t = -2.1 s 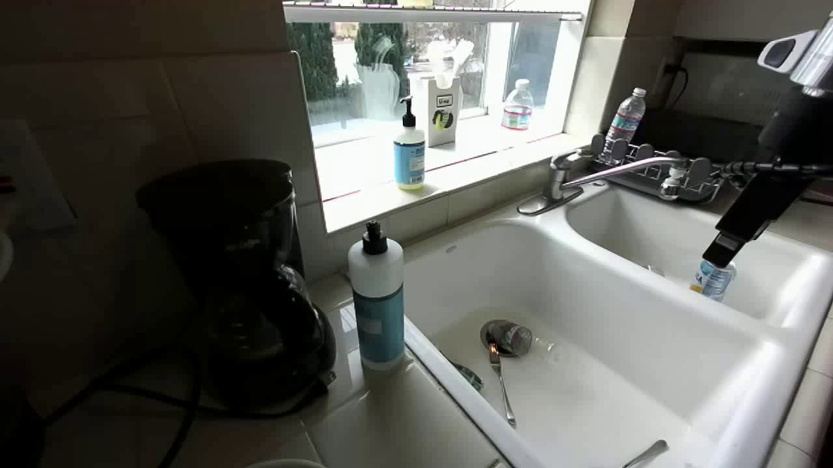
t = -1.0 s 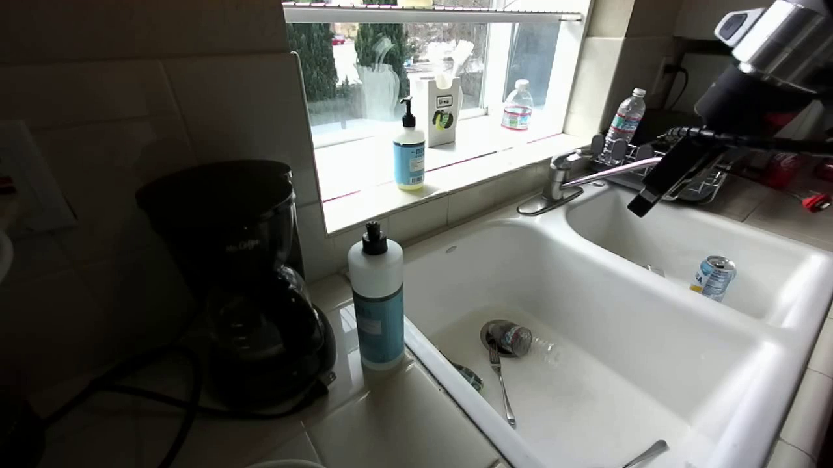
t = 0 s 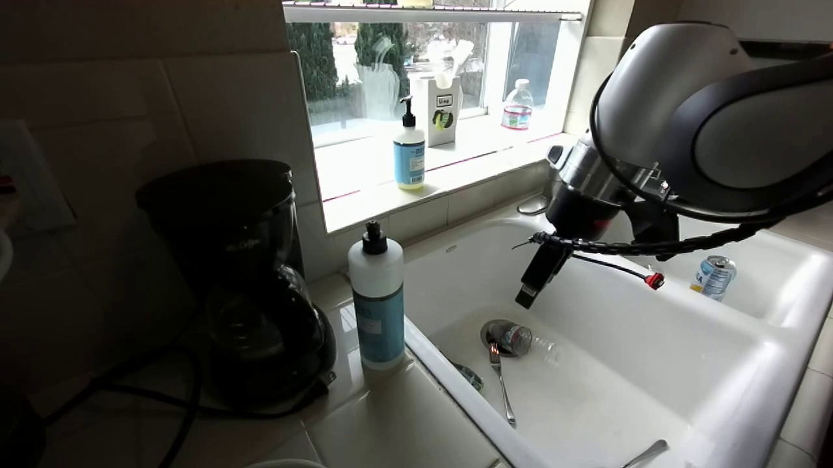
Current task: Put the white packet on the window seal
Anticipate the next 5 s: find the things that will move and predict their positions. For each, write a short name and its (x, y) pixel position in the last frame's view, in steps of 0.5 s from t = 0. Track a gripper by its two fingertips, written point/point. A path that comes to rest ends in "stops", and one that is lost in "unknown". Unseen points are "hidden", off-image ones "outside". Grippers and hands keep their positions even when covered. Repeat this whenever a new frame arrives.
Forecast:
gripper: (541, 280)/(523, 305) (530, 286)/(511, 311) (499, 305)/(482, 330) (477, 333)/(459, 358) (480, 331)/(461, 355) (481, 335)/(461, 357) (475, 350)/(453, 374) (470, 359)/(447, 382) (471, 360)/(448, 382) (461, 369)/(445, 385) (450, 371)/(446, 375)

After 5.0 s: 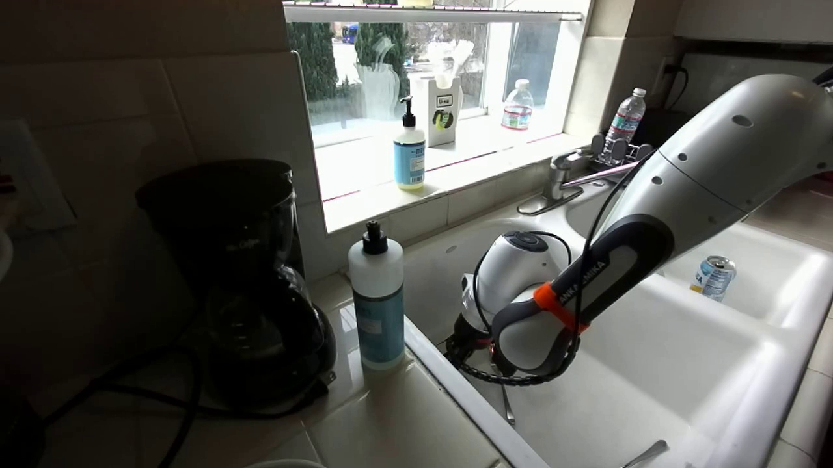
green and white packet: hidden hidden hidden hidden (527, 185) (534, 170) (539, 141) (523, 125) (511, 125) (501, 128) (490, 131)
gripper: (450, 371)/(446, 375) (450, 379)/(449, 380) (493, 386)/(492, 388) (514, 315)/(512, 316) (544, 192)/(542, 192) (549, 173)/(548, 173) (562, 147)/(560, 147) (533, 131)/(531, 131) (526, 130)/(525, 130) (527, 130)/(525, 129) (526, 138)/(524, 137)

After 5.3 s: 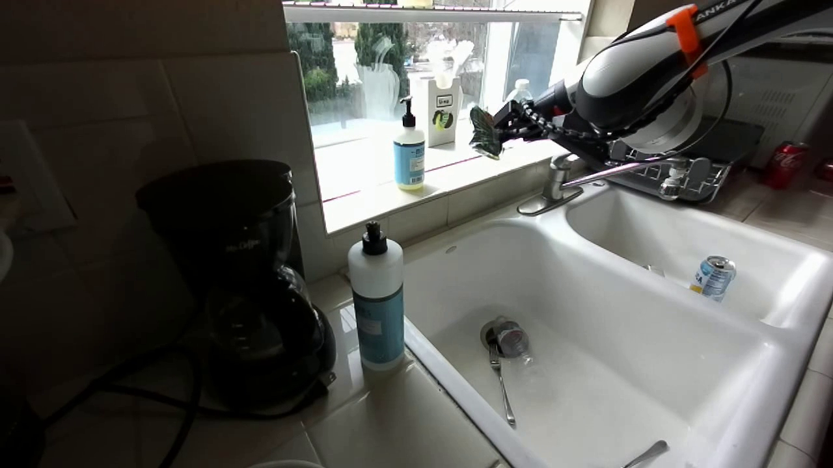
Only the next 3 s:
green and white packet: (484, 133) (462, 148) (439, 164) stops
gripper: (498, 140)/(496, 139) (469, 144)/(467, 143) (457, 141)/(449, 137) (467, 130)/(442, 116) (484, 141)/(451, 131) (522, 159)/(488, 165) (549, 130)/(520, 148)

